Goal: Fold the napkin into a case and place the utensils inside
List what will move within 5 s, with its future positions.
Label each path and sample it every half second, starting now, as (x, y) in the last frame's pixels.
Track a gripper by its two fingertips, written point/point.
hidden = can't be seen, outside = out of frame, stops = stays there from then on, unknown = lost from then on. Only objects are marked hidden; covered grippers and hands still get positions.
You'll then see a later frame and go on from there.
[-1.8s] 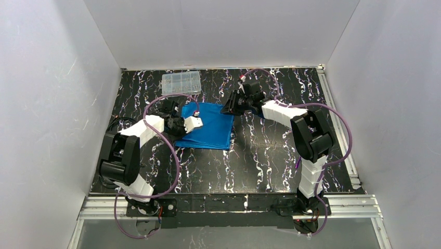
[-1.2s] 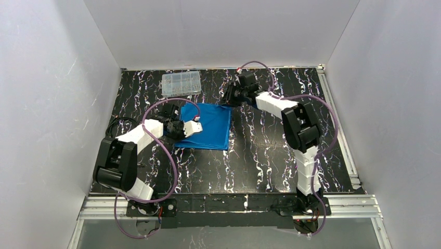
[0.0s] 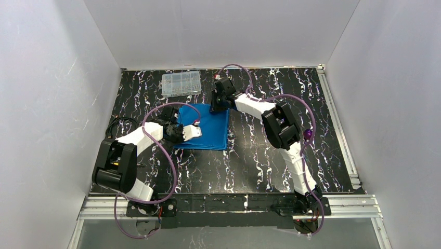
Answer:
right gripper: (211, 111)/(216, 113) (216, 101)/(222, 103) (222, 107)/(227, 109) (225, 109)/(229, 111) (225, 111)/(229, 113) (219, 111)/(225, 113) (215, 120)/(222, 122) (213, 131)/(220, 133) (213, 134)/(220, 137) (215, 134)/(222, 136) (218, 132)/(226, 135)

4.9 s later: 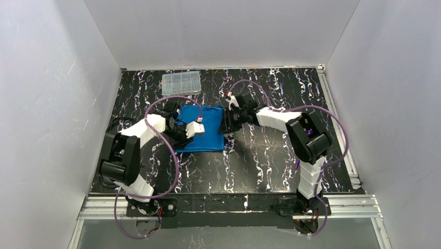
left gripper: (176, 150)/(183, 147) (172, 150)/(176, 141) (167, 149)/(173, 137) (162, 151)/(175, 140) (168, 155)/(175, 145) (172, 156)/(175, 145) (174, 157)/(176, 148) (175, 152)/(177, 146) (175, 149)/(178, 144) (176, 146)/(178, 142) (176, 143)/(178, 139)
right gripper: (218, 131)/(225, 133) (217, 137)/(228, 144) (217, 137)/(230, 148) (218, 132)/(230, 144) (214, 147)/(225, 154) (213, 152)/(223, 158) (212, 154)/(221, 160) (213, 151)/(220, 158) (214, 149)/(219, 155) (215, 147)/(220, 153) (217, 147)/(222, 151)

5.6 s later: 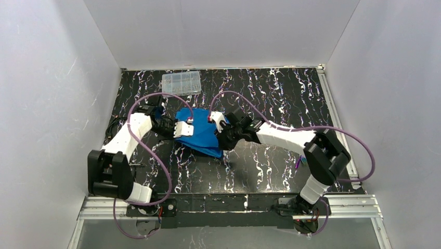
blue cloth napkin: (201, 131) (193, 146) (184, 161) (192, 152) (201, 143) (203, 135) (210, 113) (210, 129) (206, 132) (203, 135) (202, 136)
left gripper: (175, 138)/(177, 136) (175, 138)/(178, 134) (176, 137)/(178, 133) (185, 134)/(188, 131) (194, 131)/(197, 128) (184, 132)/(187, 129) (192, 122)/(195, 120) (189, 134)/(192, 131) (183, 148)/(188, 144) (179, 156)/(185, 152) (178, 149)/(185, 147)
right gripper: (220, 147)/(225, 150) (218, 155)/(229, 160) (216, 162)/(233, 169) (222, 145)/(236, 153) (229, 126)/(238, 136) (230, 127)/(237, 136) (237, 119)/(242, 129) (239, 117)/(243, 128) (228, 125)/(232, 136) (218, 130)/(223, 141) (211, 129)/(216, 138)

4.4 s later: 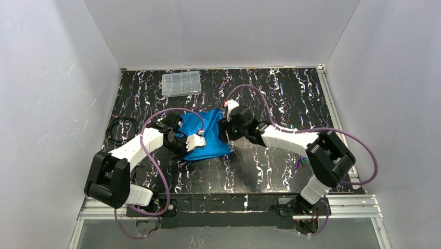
left gripper: (179, 158)/(185, 153) (178, 151)/(185, 148) (178, 144)/(185, 143) (182, 135)/(187, 135) (183, 128)/(187, 128) (183, 126)/(187, 126) (183, 124)/(187, 125) (181, 120)/(184, 121) (191, 122)/(194, 123) (202, 126)/(205, 127) (208, 132)/(211, 132)
right gripper: (220, 131)/(225, 142) (213, 130)/(218, 139) (206, 129)/(211, 135) (209, 129)/(213, 134) (210, 127)/(215, 132) (211, 126)/(216, 131) (213, 126)/(218, 131) (216, 124)/(221, 129) (218, 123)/(224, 128) (221, 123)/(228, 128) (226, 124)/(233, 129)

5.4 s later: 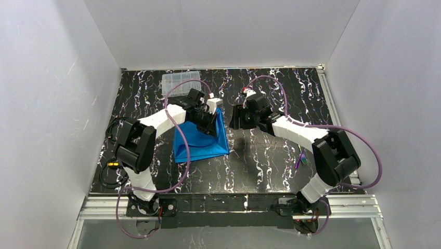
left gripper: (212, 136)/(216, 136) (218, 141)/(221, 141) (216, 140)/(221, 141) (203, 136)/(212, 138) (188, 149)/(195, 151) (186, 158)/(192, 159) (187, 150)/(195, 151) (187, 153)/(193, 154) (185, 156)/(192, 157) (183, 157)/(190, 157) (180, 159)/(187, 158)
right gripper: (230, 125)/(236, 129) (231, 127)/(237, 131) (231, 126)/(238, 130) (229, 126)/(235, 130) (214, 130)/(221, 133) (221, 135)/(228, 138) (219, 126)/(226, 128) (216, 116)/(224, 119) (217, 116)/(225, 120) (223, 130)/(229, 132) (227, 137)/(233, 139)

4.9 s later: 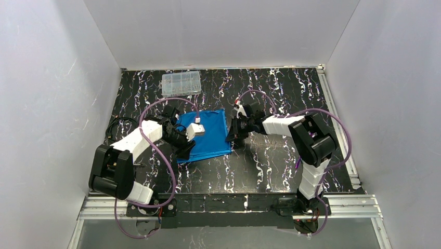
left gripper: (181, 158)/(188, 158) (178, 160)/(186, 159) (176, 162)/(185, 160) (177, 163)/(185, 160) (175, 158)/(183, 155) (171, 154)/(185, 147) (171, 157)/(186, 147) (175, 163)/(184, 152) (179, 167)/(183, 157) (181, 163)/(183, 154) (182, 157)/(184, 151)
right gripper: (227, 140)/(233, 142) (223, 133)/(230, 134) (225, 144)/(231, 144) (226, 146)/(232, 145) (224, 137)/(232, 143) (219, 127)/(230, 139) (217, 133)/(228, 145) (218, 147)/(228, 157) (218, 159)/(227, 168) (217, 157)/(226, 165) (215, 155)/(223, 161)

